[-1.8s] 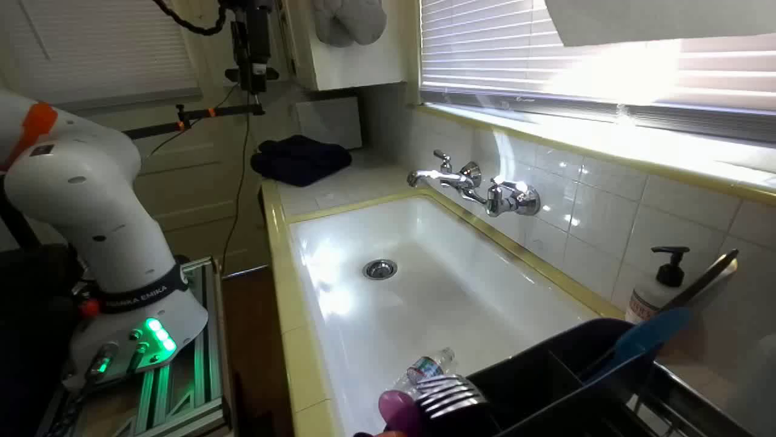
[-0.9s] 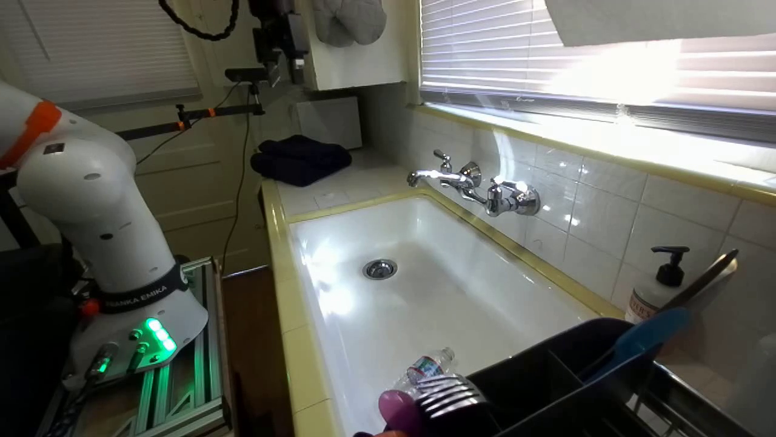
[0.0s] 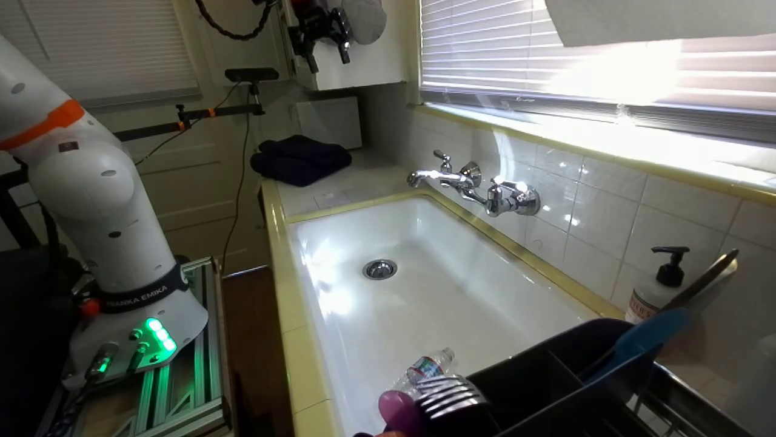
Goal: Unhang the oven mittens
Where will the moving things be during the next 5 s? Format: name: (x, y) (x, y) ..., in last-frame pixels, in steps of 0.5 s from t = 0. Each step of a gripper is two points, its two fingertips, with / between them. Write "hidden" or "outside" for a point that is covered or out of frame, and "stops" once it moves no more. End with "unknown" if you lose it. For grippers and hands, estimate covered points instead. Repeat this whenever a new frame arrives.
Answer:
gripper: (347, 63)/(318, 73) (356, 44)/(329, 53) (359, 35)/(333, 33) (361, 30)/(336, 19) (361, 27)/(336, 13) (363, 13)/outside outside outside outside outside outside

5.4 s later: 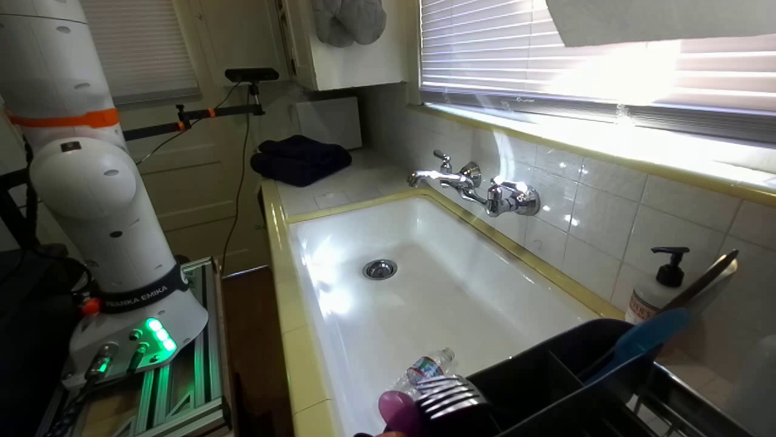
gray quilted oven mitten: (355, 5) (356, 5) (349, 3) (342, 1) (339, 3) (337, 9) (334, 15) (333, 23) (333, 33) (332, 47) (325, 71)
gripper: outside outside outside outside outside outside outside outside outside (340, 3)/(338, 2) (333, 37)/(331, 35)

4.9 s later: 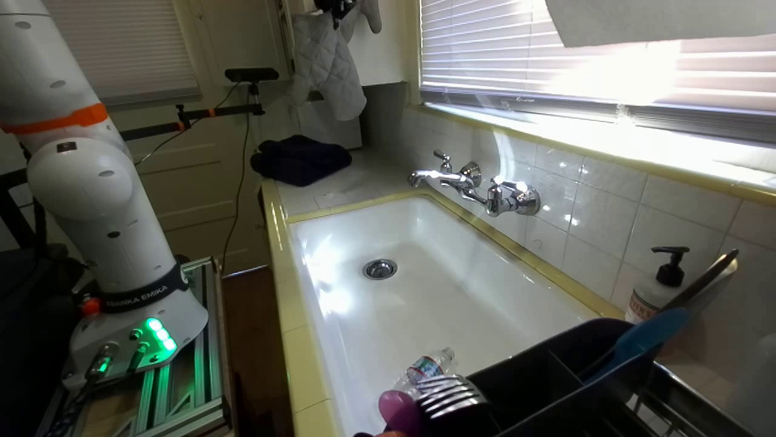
gray quilted oven mitten: (327, 64) (317, 90) (310, 109) (298, 121) (295, 126) (290, 142) (285, 158) (286, 164) (288, 164) (292, 165) (306, 176)
gripper: (336, 29)/(333, 27) (327, 57)/(325, 56) (323, 77)/(320, 76) (311, 93)/(309, 91) (311, 95)/(309, 93) (310, 116)/(308, 114) (301, 132)/(299, 130) (300, 137)/(298, 136) (302, 136)/(300, 134) (309, 138)/(299, 128) (318, 138)/(301, 120)

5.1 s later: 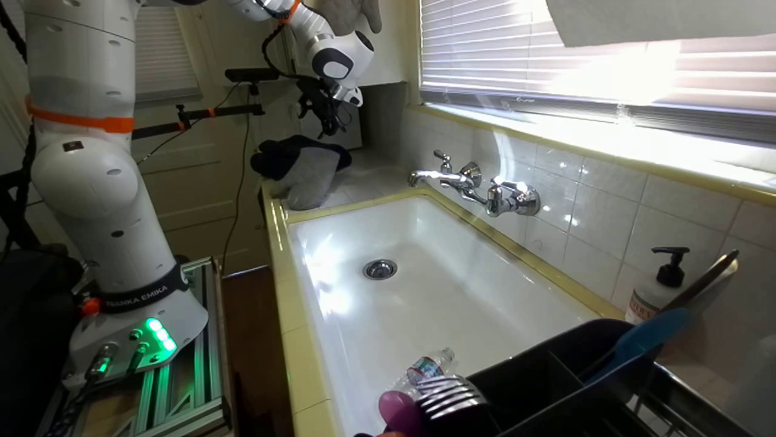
gripper: (319, 139)/(302, 120) (329, 136)/(312, 117) (334, 114)/(314, 98) (338, 102)/(317, 88) (336, 77)/(313, 64) (340, 52)/(313, 43) (339, 46)/(312, 38) (347, 20)/(319, 18) (348, 16)/(328, 15) (344, 4)/(339, 5) outside

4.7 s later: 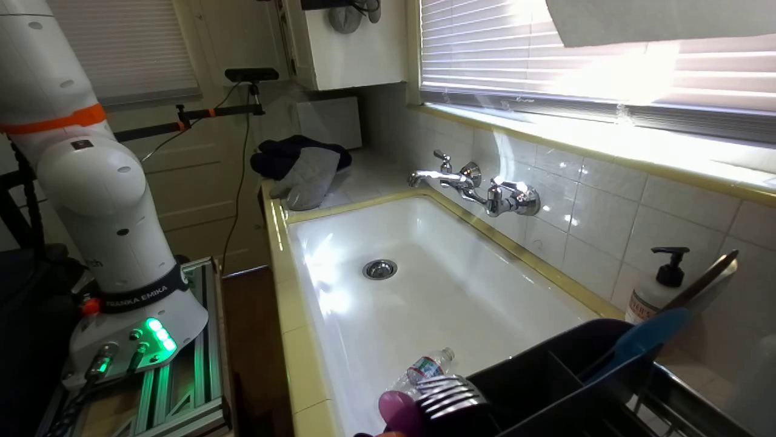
gray quilted oven mitten: (349, 1) (351, 0) (355, 0) (353, 0) (343, 16) (334, 31) (328, 45) (322, 59) (317, 79) (314, 102) (308, 120)
gripper: (344, 1)/(340, 2) outside outside outside (326, 13)/(322, 12) (303, 33)/(299, 31) (292, 49)/(288, 46) (293, 52)/(289, 49) (297, 74)/(293, 71) (294, 91)/(292, 87) (289, 105)/(287, 102)

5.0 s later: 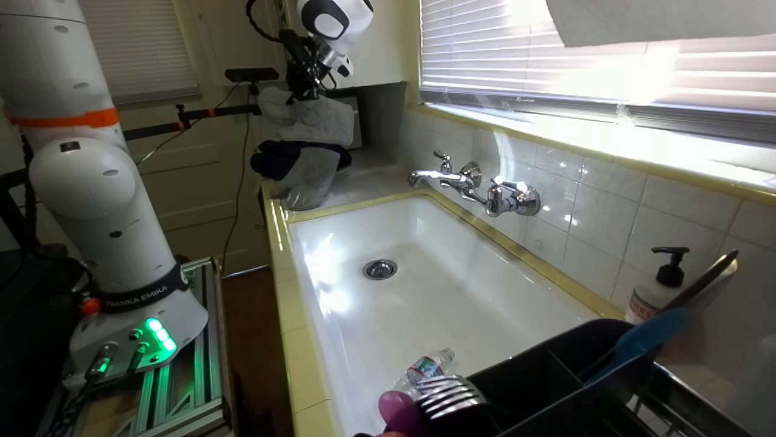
gray quilted oven mitten: (308, 120) (302, 130) (297, 134) (296, 137) (288, 157) (280, 171) stops
gripper: (289, 105)/(287, 102) (283, 114)/(282, 111) (278, 120)/(276, 116) (279, 121)/(277, 117) (285, 124)/(276, 111) (293, 126)/(278, 103) (295, 125)/(280, 102) (296, 120)/(281, 97) (304, 98)/(284, 76) (309, 69)/(287, 51) (321, 56)/(302, 44)

